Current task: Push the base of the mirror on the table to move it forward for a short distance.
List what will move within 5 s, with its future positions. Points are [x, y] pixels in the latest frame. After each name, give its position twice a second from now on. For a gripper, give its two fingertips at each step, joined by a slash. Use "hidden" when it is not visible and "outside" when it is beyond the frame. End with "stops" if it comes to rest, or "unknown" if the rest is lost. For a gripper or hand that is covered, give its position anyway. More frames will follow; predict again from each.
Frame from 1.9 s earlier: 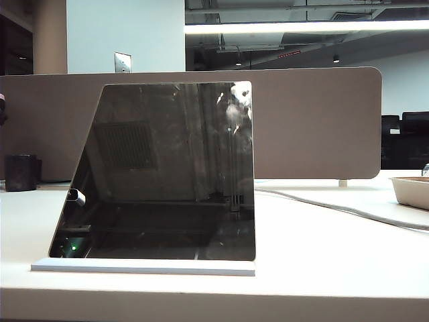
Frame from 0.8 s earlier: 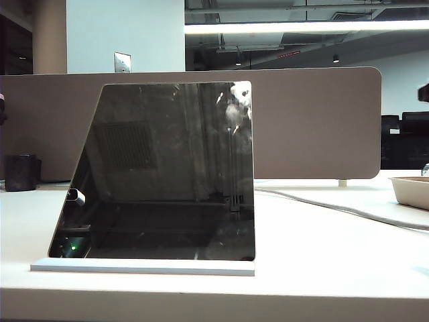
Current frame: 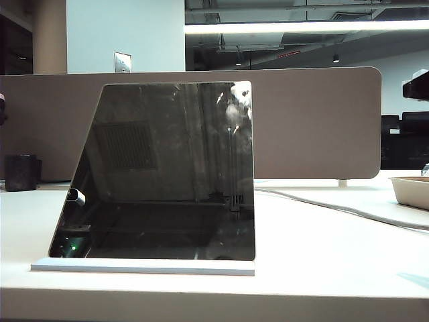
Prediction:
tabletop mirror with white base: [163, 182] [163, 182] [163, 182] [163, 182] [163, 182] [165, 182] [165, 176] [165, 171] [173, 167] [175, 165] [177, 163]
robot's left gripper: outside [6, 186]/[6, 186] [155, 197]/[155, 197] [230, 237]/[230, 237] [210, 268]/[210, 268] [197, 274]/[197, 274] [184, 260]/[184, 260] [163, 240]/[163, 240] [178, 231]/[178, 231] [179, 220]/[179, 220] [179, 214]/[179, 214]

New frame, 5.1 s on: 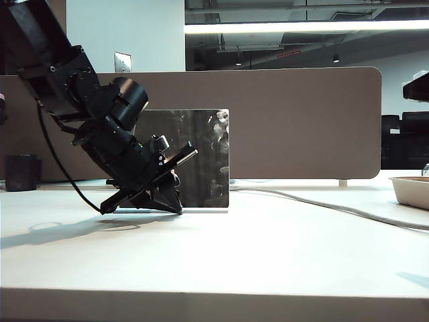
robot's left gripper: [180, 213]/[180, 213] [187, 211]/[187, 211] [163, 213]/[163, 213] [133, 149]/[133, 149] [49, 12]/[49, 12] outside outside outside outside stops

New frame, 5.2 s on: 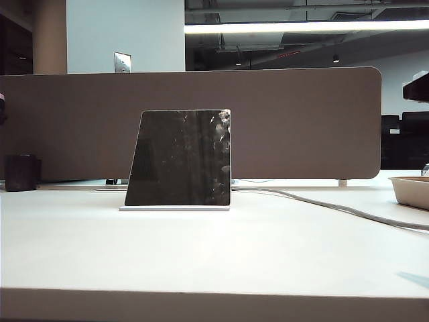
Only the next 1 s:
robot's right gripper: [404, 92]/[404, 92] outside outside

